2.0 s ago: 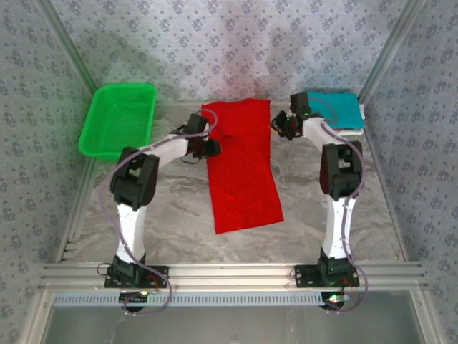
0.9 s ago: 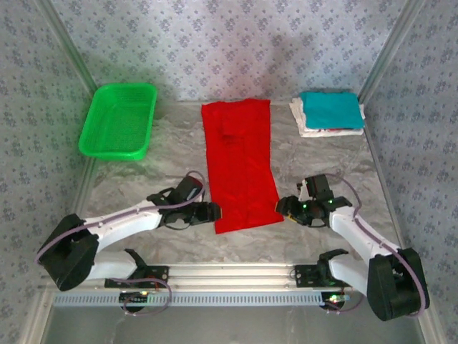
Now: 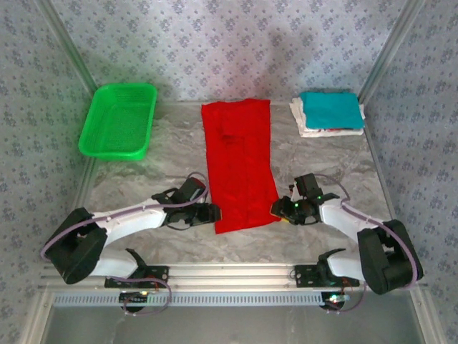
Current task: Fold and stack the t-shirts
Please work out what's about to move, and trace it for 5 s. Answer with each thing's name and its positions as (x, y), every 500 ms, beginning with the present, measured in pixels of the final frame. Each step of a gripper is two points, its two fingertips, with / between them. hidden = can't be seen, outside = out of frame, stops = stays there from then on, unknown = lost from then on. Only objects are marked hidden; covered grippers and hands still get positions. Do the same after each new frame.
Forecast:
red t-shirt: (241, 166) (240, 166) (240, 165) (239, 165) (239, 166) (240, 166) (242, 165) (243, 161) (243, 157) stops
robot's left gripper: (202, 212)/(214, 211) (201, 215)/(212, 214) (208, 218)/(217, 217) (213, 221)/(219, 221) (207, 213)/(207, 213) (200, 229)/(200, 229) (209, 199)/(209, 199) (205, 169)/(206, 169) (207, 156)/(208, 156) (198, 141)/(211, 143) (205, 173)/(209, 174)
robot's right gripper: (271, 214)/(279, 219) (274, 217)/(275, 217) (271, 218)/(272, 218) (270, 219)/(270, 219) (267, 223)/(267, 223) (273, 245)/(274, 245) (268, 216)/(268, 217) (268, 180)/(269, 180) (267, 164)/(268, 164) (264, 142)/(272, 145) (260, 179)/(261, 179)

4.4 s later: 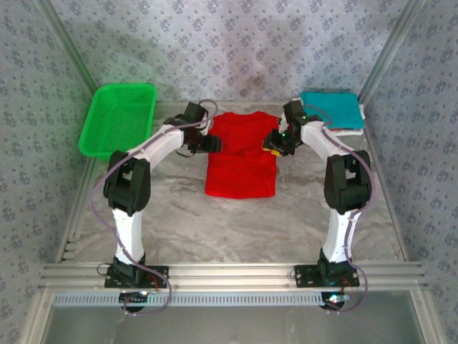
red t-shirt: (243, 155) (241, 156) (240, 158) (237, 166) (235, 169) (235, 169) (235, 169) (235, 169) (235, 169) (234, 168) (234, 174)
robot's left gripper: (199, 145)/(212, 147) (205, 166)/(211, 167) (204, 182)/(207, 182) (201, 198)/(204, 198) (182, 196)/(196, 193) (191, 208)/(203, 205) (199, 204)/(209, 201) (198, 207)/(208, 204) (201, 207)/(209, 206) (201, 205)/(202, 205) (200, 212)/(201, 212)
robot's right gripper: (264, 149)/(271, 153) (265, 169)/(265, 169) (261, 190)/(261, 190) (262, 199)/(262, 199) (270, 190)/(277, 194) (266, 204)/(274, 208) (265, 203)/(272, 207) (267, 203)/(274, 208) (264, 205)/(271, 209) (264, 206)/(264, 206) (265, 217)/(265, 217)

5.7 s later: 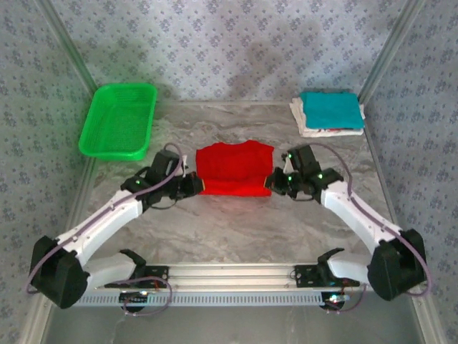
red t-shirt: (235, 169) (237, 166) (238, 157) (238, 156) (239, 155) (239, 155) (238, 164) (238, 167) (238, 167) (237, 166) (239, 160)
robot's left gripper: (196, 182)/(196, 182) (200, 161)/(200, 161) (194, 137)/(206, 136) (203, 137)/(209, 138) (208, 148)/(211, 148) (208, 156)/(211, 156) (211, 144)/(214, 144) (199, 150)/(202, 150) (201, 161)/(214, 161) (200, 172)/(212, 172) (201, 170)/(213, 171)
robot's right gripper: (265, 187)/(266, 187) (267, 163)/(267, 164) (261, 131)/(268, 135) (261, 134)/(261, 134) (254, 150)/(254, 150) (258, 162)/(258, 162) (255, 159)/(256, 159) (262, 157)/(263, 157) (264, 159)/(276, 167) (257, 166)/(269, 172) (256, 165)/(256, 166)

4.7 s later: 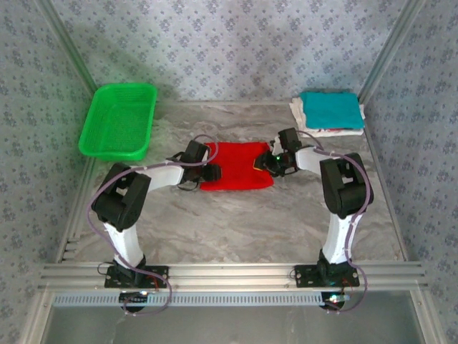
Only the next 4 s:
red t-shirt: (237, 166) (240, 157) (265, 129) (296, 110) (311, 100) (319, 101) (322, 110) stops
robot's left gripper: (201, 171)/(213, 171) (190, 168)/(207, 168) (159, 160)/(180, 158) (158, 162)/(178, 161) (158, 162)/(178, 161) (158, 163)/(179, 162) (139, 158)/(165, 153) (112, 180)/(139, 175) (116, 176)/(141, 172)
robot's right gripper: (254, 168)/(260, 172) (261, 153)/(262, 154) (282, 119)/(283, 119) (309, 96)/(310, 96) (328, 85)/(329, 84) (343, 89)/(350, 87) (338, 92)/(364, 91) (311, 159)/(337, 162) (307, 169)/(331, 170)

